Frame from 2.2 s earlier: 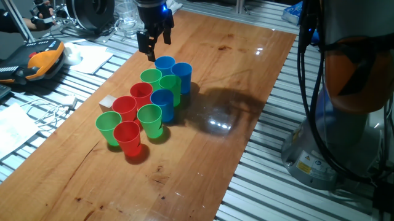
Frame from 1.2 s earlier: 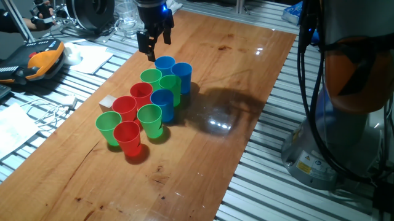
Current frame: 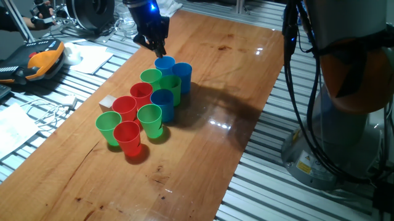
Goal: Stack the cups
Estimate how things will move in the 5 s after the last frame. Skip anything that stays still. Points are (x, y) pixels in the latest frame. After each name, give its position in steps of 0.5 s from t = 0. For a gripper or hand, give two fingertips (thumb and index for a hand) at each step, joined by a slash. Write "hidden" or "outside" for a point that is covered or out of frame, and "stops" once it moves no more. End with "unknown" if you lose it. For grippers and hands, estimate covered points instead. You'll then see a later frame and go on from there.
gripper: (160, 57)/(163, 54) (161, 55)/(161, 55) (161, 56)/(161, 56) (161, 56)/(161, 56) (161, 56)/(161, 56) (160, 56)/(161, 56) (142, 58)/(152, 55) (137, 77)/(151, 75) (130, 92)/(135, 92) (131, 99)/(131, 99) (131, 99)/(131, 99)

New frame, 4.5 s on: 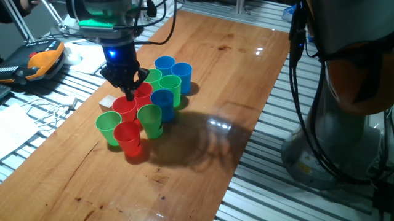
green plastic cup: (110, 128) (110, 128) (110, 128) (110, 128) (110, 128) (110, 128) (110, 128) (110, 128) (110, 129) (108, 126) (107, 116)
red plastic cup: (128, 138) (128, 138) (128, 138) (128, 138) (128, 138) (128, 138) (128, 138) (128, 138) (129, 136) (129, 131) (128, 119)
gripper: (131, 99)/(131, 99) (131, 99)/(131, 99) (130, 99)/(131, 99) (118, 105)/(127, 107) (114, 113)/(123, 117) (110, 117)/(123, 123) (111, 121)/(123, 127) (111, 126)/(124, 132) (117, 130)/(125, 132) (117, 123)/(118, 124) (117, 112)/(118, 112)

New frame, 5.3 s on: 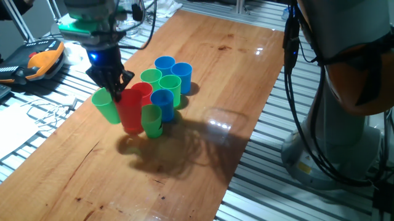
green plastic cup: (107, 106) (112, 98) (116, 94) (117, 93) (117, 97) (117, 99) (117, 101) (118, 106) (124, 114) stops
red plastic cup: (129, 108) (134, 99) (139, 95) (139, 95) (140, 98) (140, 100) (140, 103) (140, 107) (150, 118) stops
gripper: (117, 99)/(118, 99) (122, 88)/(123, 88) (126, 87)/(127, 87) (126, 86)/(127, 87) (126, 92)/(127, 92) (126, 93)/(127, 93) (127, 98)/(128, 98) (128, 102)/(129, 102) (126, 101)/(129, 102) (121, 102)/(131, 103) (122, 103)/(136, 105)

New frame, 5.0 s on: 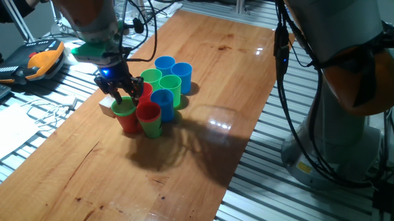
green plastic cup: (126, 112) (126, 112) (126, 112) (126, 113) (126, 114) (122, 111) (117, 102) (119, 92) (126, 83) (130, 81) (133, 80)
red plastic cup: (150, 118) (150, 118) (150, 118) (150, 117) (149, 116) (145, 113) (141, 103) (144, 91) (150, 81) (153, 80) (156, 79)
red plastic cup: (126, 115) (126, 115) (126, 115) (127, 116) (127, 117) (124, 114) (119, 105) (122, 95) (128, 86) (131, 84) (135, 83)
green plastic cup: (150, 121) (150, 121) (150, 121) (150, 121) (149, 119) (146, 116) (142, 106) (145, 95) (151, 85) (154, 84) (157, 83)
gripper: (121, 102)/(136, 104) (125, 106)/(139, 108) (129, 109)/(143, 111) (135, 112)/(142, 113) (136, 111)/(139, 112) (132, 109)/(135, 109) (128, 98)/(130, 98) (131, 84)/(133, 84) (137, 76)/(139, 76) (142, 74)/(144, 74) (144, 74)/(146, 74)

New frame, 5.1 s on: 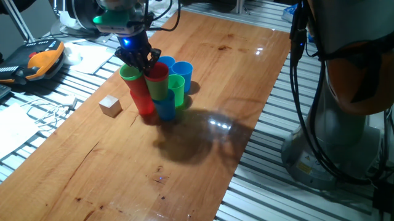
green plastic cup: (134, 79) (134, 81) (135, 83) (135, 84) (135, 85) (135, 86) (135, 86) (135, 86) (136, 88) (137, 93) (136, 95)
red plastic cup: (157, 79) (156, 80) (157, 80) (157, 80) (157, 80) (157, 80) (157, 80) (156, 80) (156, 82) (156, 89) (159, 104)
red plastic cup: (135, 82) (135, 84) (136, 86) (136, 87) (137, 88) (137, 89) (136, 89) (136, 89) (137, 91) (138, 96) (137, 98)
green plastic cup: (158, 83) (156, 83) (157, 83) (157, 84) (157, 84) (157, 84) (157, 84) (157, 84) (157, 86) (157, 92) (160, 106)

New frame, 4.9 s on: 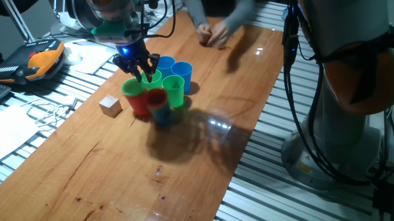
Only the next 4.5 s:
human hand on the right: (211, 36)/(208, 45) (208, 49)/(210, 66) (196, 69)/(191, 84) (196, 71)/(189, 88) (183, 58)/(182, 70) outside outside outside outside outside
gripper: (141, 80)/(149, 80) (140, 81)/(149, 81) (135, 80)/(144, 80) (133, 82)/(136, 82) (130, 77)/(133, 77) (128, 77)/(135, 77) (130, 78)/(133, 78) stops

